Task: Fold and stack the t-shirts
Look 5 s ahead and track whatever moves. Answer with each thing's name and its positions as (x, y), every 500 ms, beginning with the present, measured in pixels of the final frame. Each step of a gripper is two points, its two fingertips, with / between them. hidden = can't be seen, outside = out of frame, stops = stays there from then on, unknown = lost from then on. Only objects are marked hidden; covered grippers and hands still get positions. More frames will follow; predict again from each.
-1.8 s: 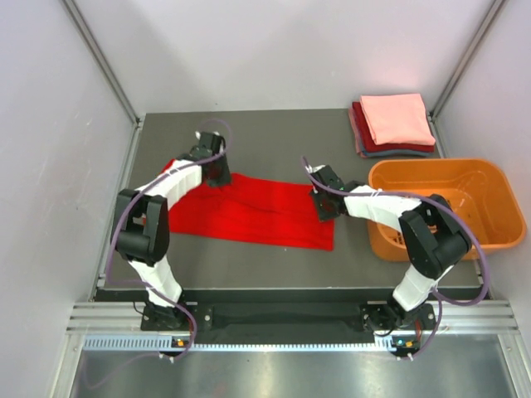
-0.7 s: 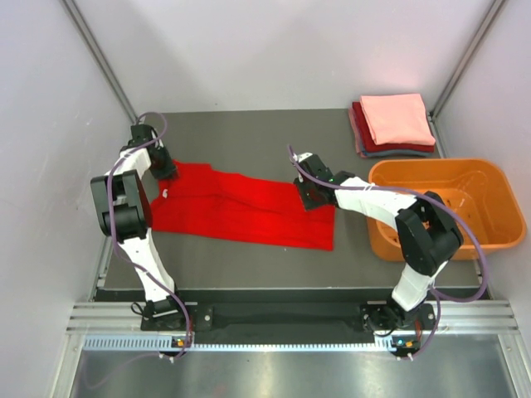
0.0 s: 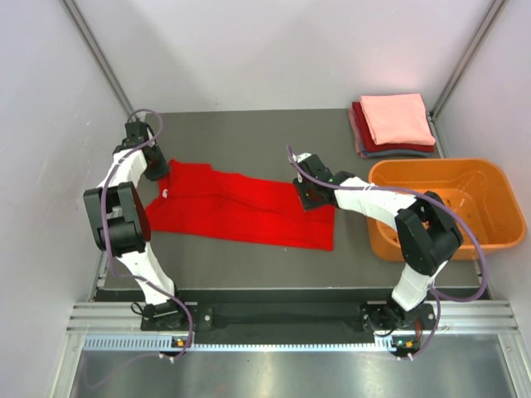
robot's left gripper: (165, 178)/(169, 176) (171, 187)/(175, 185) (172, 186)/(172, 186) (170, 199)/(170, 199) (168, 206)/(168, 206) (169, 218)/(169, 218) (168, 222)/(168, 222) (166, 221)/(169, 219) (165, 165)/(168, 163) (164, 171)/(167, 169) (159, 170)/(163, 167)
robot's right gripper: (304, 205)/(308, 204) (303, 206)/(306, 204) (302, 206)/(306, 204) (302, 207)/(306, 206) (300, 207)/(304, 205) (300, 210)/(304, 208) (304, 212)/(307, 211) (311, 216)/(314, 215) (311, 203)/(315, 201) (317, 194)/(320, 193) (321, 192)/(325, 191)

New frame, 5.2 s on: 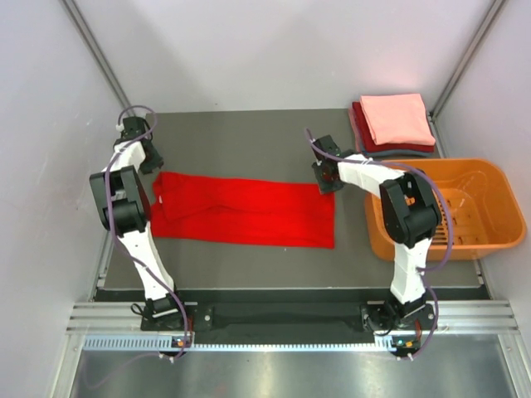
red t-shirt: (240, 211) (240, 211) (240, 211) (242, 208) (243, 201) (242, 189) (241, 182) (241, 182) (241, 183) (243, 186) (245, 201)
robot's left gripper: (152, 171)/(158, 168) (151, 172)/(158, 168) (159, 177)/(160, 176) (159, 174)/(159, 174) (165, 164)/(165, 164) (183, 130)/(183, 130) (186, 129)/(190, 124) (156, 144)/(162, 139) (170, 176)/(176, 170) (155, 171)/(161, 165) (158, 172)/(164, 166)
robot's right gripper: (326, 192)/(332, 190) (330, 191)/(336, 189) (328, 189)/(331, 189) (334, 187)/(334, 187) (336, 186)/(337, 186) (344, 173)/(351, 173) (318, 182)/(326, 178) (284, 231)/(290, 224) (293, 244)/(298, 238) (293, 246)/(293, 246) (273, 273)/(275, 271)

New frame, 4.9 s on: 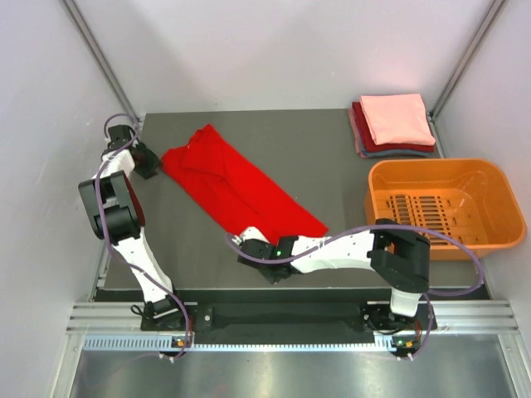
red t-shirt: (245, 201) (245, 201) (237, 192) (239, 192) (239, 192) (249, 196) (260, 200) stops
robot's left gripper: (158, 172)/(164, 166) (167, 166)/(168, 165) (176, 141)/(176, 141) (184, 136)/(184, 136) (186, 136)/(186, 136) (216, 136)/(216, 136) (228, 130)/(228, 130) (206, 138)/(212, 134) (219, 225)/(227, 223) (227, 263)/(236, 260) (229, 269)/(230, 268)
robot's right gripper: (274, 272)/(275, 271) (280, 242)/(286, 238) (307, 216)/(315, 213) (297, 228)/(304, 225) (299, 231)/(299, 231) (310, 251)/(310, 251) (305, 264)/(305, 264) stops

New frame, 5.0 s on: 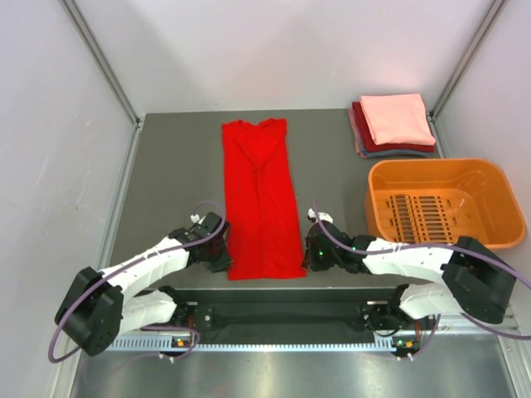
red t-shirt: (262, 202) (263, 204) (263, 203) (261, 197) (260, 179) (260, 172) stops
robot's left gripper: (228, 269)/(231, 268) (229, 273)/(233, 272) (232, 274)/(232, 274) (237, 250)/(237, 250) (235, 199)/(235, 199) (232, 180)/(232, 180) (229, 177)/(229, 177) (227, 174)/(227, 174) (220, 169)/(223, 167) (216, 188)/(221, 185) (224, 212)/(230, 209)
robot's right gripper: (303, 264)/(303, 264) (305, 267)/(305, 267) (306, 267)/(306, 267) (299, 248)/(299, 248) (291, 206)/(291, 206) (293, 173)/(293, 173) (291, 169)/(291, 169) (289, 163)/(289, 163) (287, 158)/(291, 156) (297, 173)/(305, 171) (297, 200)/(303, 199)

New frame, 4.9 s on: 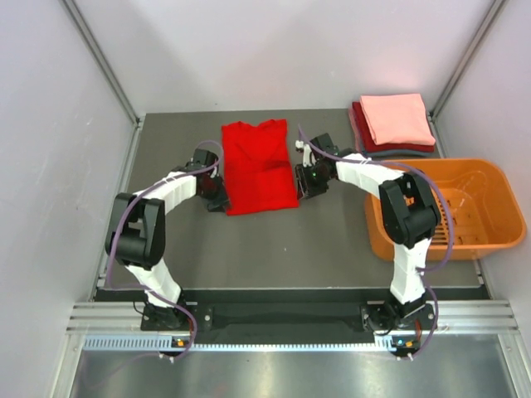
red t-shirt: (259, 168) (259, 168) (262, 176) (263, 190) stops
robot's left gripper: (225, 210)/(231, 208) (227, 209)/(230, 207) (230, 218)/(230, 218) (219, 237)/(226, 235) (226, 188)/(232, 187) (229, 190)/(235, 189) (233, 187)/(233, 187) (228, 182)/(228, 182) (225, 182)/(225, 182) (222, 184)/(225, 183) (234, 187)/(240, 186)
robot's right gripper: (298, 199)/(305, 198) (294, 203)/(299, 201) (302, 220)/(302, 220) (306, 236)/(310, 234) (294, 177)/(300, 175) (291, 186)/(297, 182) (291, 183)/(293, 181) (293, 177)/(293, 177) (295, 177)/(295, 177) (295, 174)/(298, 172) (296, 185)/(298, 184)

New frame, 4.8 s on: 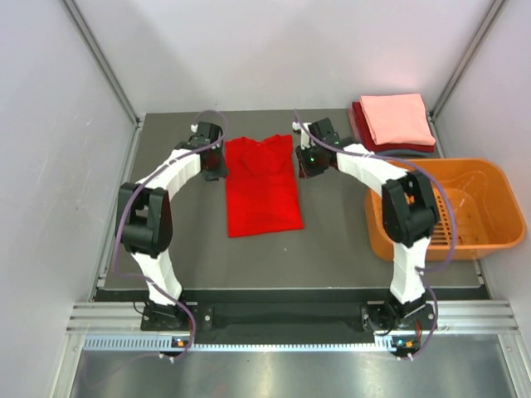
red t-shirt: (262, 187) (262, 187) (262, 187) (262, 187) (262, 187) (263, 187) (268, 193) (272, 199) (275, 195) (273, 185) (271, 179)
robot's left gripper: (220, 179)/(225, 177) (234, 217)/(239, 215) (224, 216)/(233, 214) (225, 233)/(230, 232) (226, 235)/(233, 233) (228, 239)/(233, 237) (230, 235)/(230, 235) (234, 241)/(234, 241) (236, 203)/(236, 203) (235, 162)/(235, 162) (236, 157)/(236, 157)
robot's right gripper: (300, 177)/(302, 176) (294, 212)/(296, 212) (301, 217)/(306, 216) (299, 226)/(302, 226) (298, 226)/(302, 225) (298, 227)/(302, 227) (307, 233)/(307, 233) (322, 244)/(322, 244) (320, 210)/(320, 210) (310, 163)/(310, 163) (302, 157)/(302, 157)

